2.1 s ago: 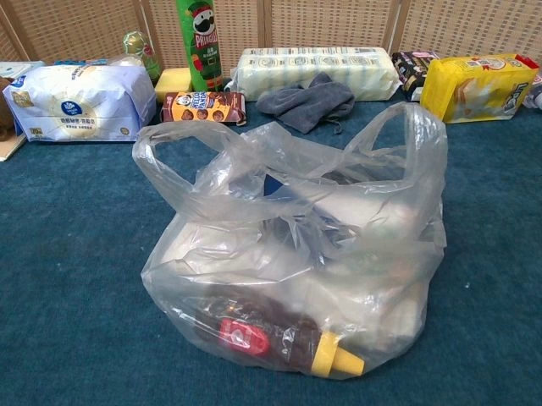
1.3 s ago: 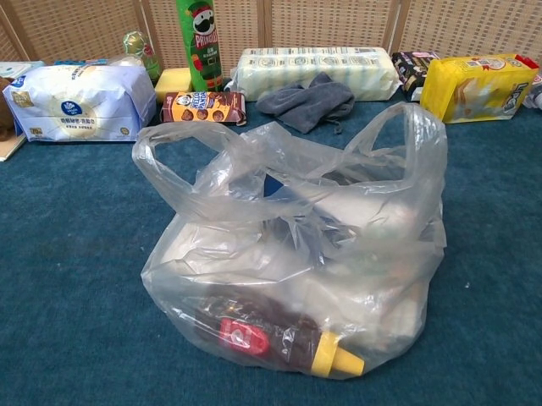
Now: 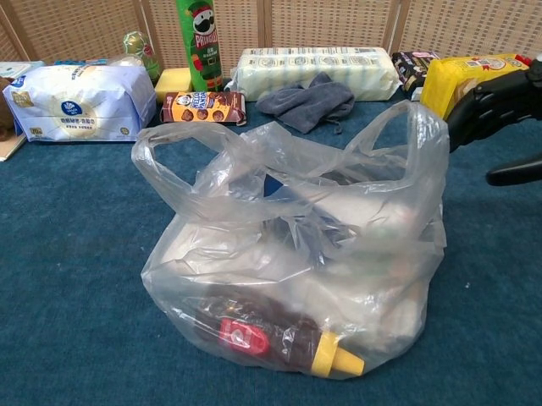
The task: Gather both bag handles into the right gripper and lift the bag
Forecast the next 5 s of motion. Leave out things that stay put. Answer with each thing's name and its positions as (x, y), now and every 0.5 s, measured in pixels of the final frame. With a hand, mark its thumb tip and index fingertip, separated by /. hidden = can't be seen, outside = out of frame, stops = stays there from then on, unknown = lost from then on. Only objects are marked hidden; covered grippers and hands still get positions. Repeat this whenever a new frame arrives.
translucent plastic bag with groceries: (298, 247) (298, 245) (297, 241) (297, 240) (297, 240) (299, 237) (306, 208) (308, 189) (310, 181) (316, 185) (318, 192)
right robot hand: (489, 178)/(444, 129) (424, 141)/(391, 105) (405, 76)/(366, 93) (410, 114)/(384, 90) (384, 124)/(359, 109) (362, 47)/(335, 90) outside outside outside outside outside

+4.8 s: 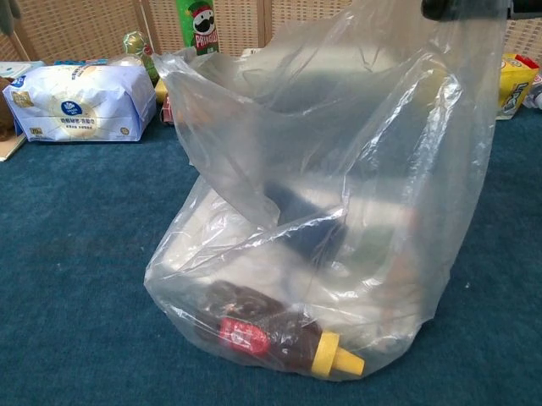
left robot hand: (0, 95)/(8, 33) (0, 101)/(2, 39) (0, 105)/(7, 43) (4, 104)/(19, 42) (23, 93)/(48, 30) (96, 93)/(128, 29) (184, 76)/(213, 19) outside outside (122, 53)/(157, 0) (138, 79)/(187, 17)

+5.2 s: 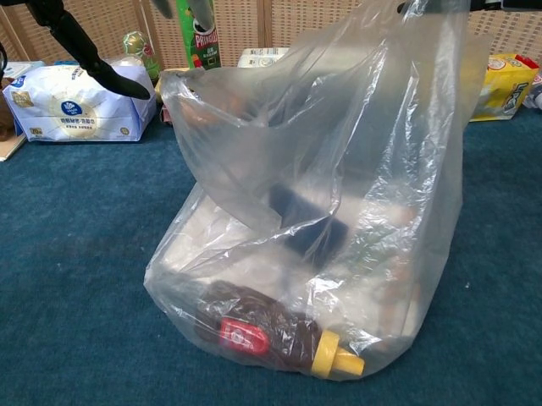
translucent plastic bag with groceries: (317, 195) (322, 197) (324, 199) (321, 198) (320, 196) (318, 190) (311, 184) stops
left robot hand: (149, 96)/(207, 29) (238, 57)/(244, 17) (268, 59)/(252, 31) (236, 87)/(262, 41) (242, 107)/(279, 61) outside outside outside outside outside outside

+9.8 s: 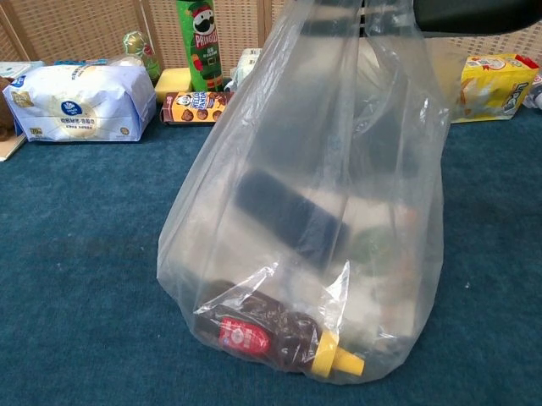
translucent plastic bag with groceries: (315, 195) (312, 194) (310, 193) (309, 193) (308, 192) (305, 191) stops

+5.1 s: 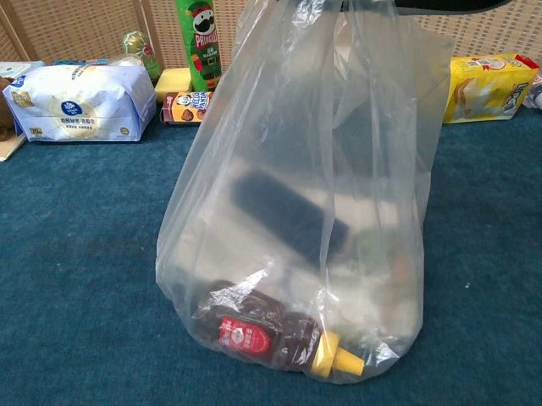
translucent plastic bag with groceries: (302, 189) (302, 190) (304, 191) (306, 192) (308, 193) (308, 191) (310, 191) (313, 191) (321, 189) (323, 185) (329, 145)

